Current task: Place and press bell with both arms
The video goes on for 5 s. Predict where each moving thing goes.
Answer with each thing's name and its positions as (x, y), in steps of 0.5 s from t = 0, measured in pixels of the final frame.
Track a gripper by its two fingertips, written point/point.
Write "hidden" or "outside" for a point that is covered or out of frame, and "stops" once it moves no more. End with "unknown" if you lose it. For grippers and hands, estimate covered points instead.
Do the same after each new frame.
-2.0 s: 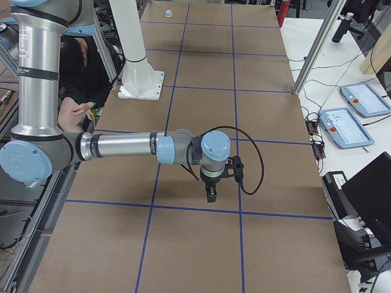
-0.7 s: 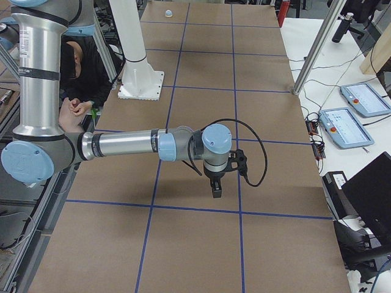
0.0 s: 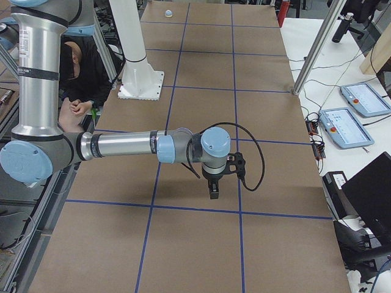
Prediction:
robot's left gripper: outside outside outside outside outside outside outside outside (176, 0)/(185, 1) (171, 4)/(181, 5) (169, 7)/(179, 7)
robot's right gripper: (211, 173)/(213, 194) (212, 172)/(214, 193) (213, 171)/(214, 192) (213, 169)/(215, 190) (213, 164)/(216, 185) (214, 163)/(217, 184) (215, 160)/(218, 181) (216, 159)/(219, 179) (215, 157)/(219, 177) stops

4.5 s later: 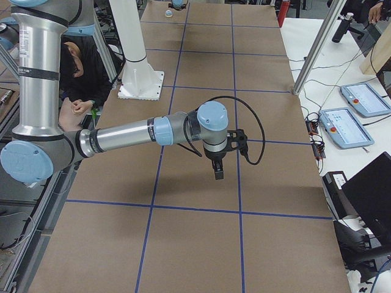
robot's left gripper: (171, 4)/(181, 5) (169, 7)/(179, 7) (166, 9)/(176, 10) (165, 10)/(174, 10) (164, 10)/(174, 10) (163, 10)/(173, 11) (162, 11)/(172, 11) (163, 10)/(172, 10) (163, 10)/(170, 10) (161, 6)/(168, 7) (157, 4)/(164, 5)

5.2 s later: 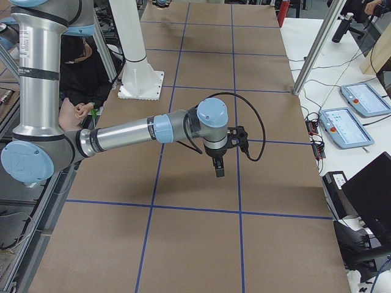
robot's left gripper: (156, 2)/(163, 4) outside/(160, 1) outside outside outside outside outside outside outside outside outside

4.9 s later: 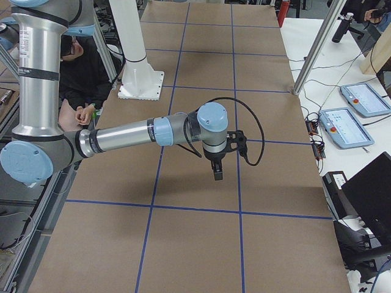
small blue and white bell: hidden hidden hidden hidden hidden hidden hidden hidden hidden (230, 26) (231, 38)
robot's left gripper: outside outside/(121, 8) (126, 8)/(128, 17) (138, 15)/(141, 23) (151, 23)/(154, 31) (163, 27)/(165, 35) (175, 25)/(176, 33) (193, 26)/(195, 34) (214, 18)/(216, 25) (226, 24)/(227, 30) (237, 37)/(236, 42)

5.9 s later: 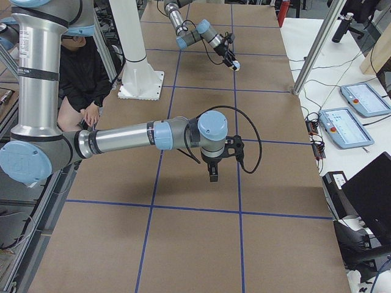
small blue and white bell: (235, 65) (232, 77) (231, 83) (230, 86) (229, 89) hidden hidden hidden (229, 90) stops
robot's left gripper: (235, 65)/(233, 71) (232, 78)/(230, 83) (231, 83)/(229, 89) (230, 85)/(227, 91) (229, 85)/(226, 92) (237, 79)/(233, 88) (250, 61)/(247, 70) (250, 40)/(247, 49) (244, 20)/(239, 28) (238, 8)/(233, 16) (235, 4)/(230, 12)
robot's right gripper: (211, 156)/(213, 177) (211, 157)/(213, 178) (211, 157)/(213, 178) (210, 158)/(212, 179) (210, 159)/(212, 179) (214, 155)/(217, 176) (230, 135)/(232, 155) (238, 107)/(240, 123) (236, 90)/(236, 100) (235, 84)/(235, 84) (233, 80)/(233, 80)

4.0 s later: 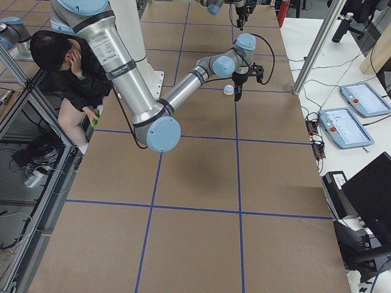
robot's left gripper: (245, 21)/(240, 30) (239, 9)/(233, 17) (235, 4)/(230, 12) (235, 4)/(230, 11) (235, 4)/(230, 11) (235, 4)/(230, 11) (235, 4)/(230, 11) (235, 4)/(230, 11) (234, 2)/(229, 10) outside/(226, 0) outside
robot's right gripper: (236, 91)/(236, 101) (235, 84)/(235, 85) (233, 80)/(233, 80) (231, 83)/(231, 83) (232, 84)/(232, 84) (231, 86)/(231, 86) (229, 88)/(229, 88) (230, 85)/(230, 85) (236, 73)/(236, 77) (237, 91)/(239, 103) (229, 113)/(233, 126)

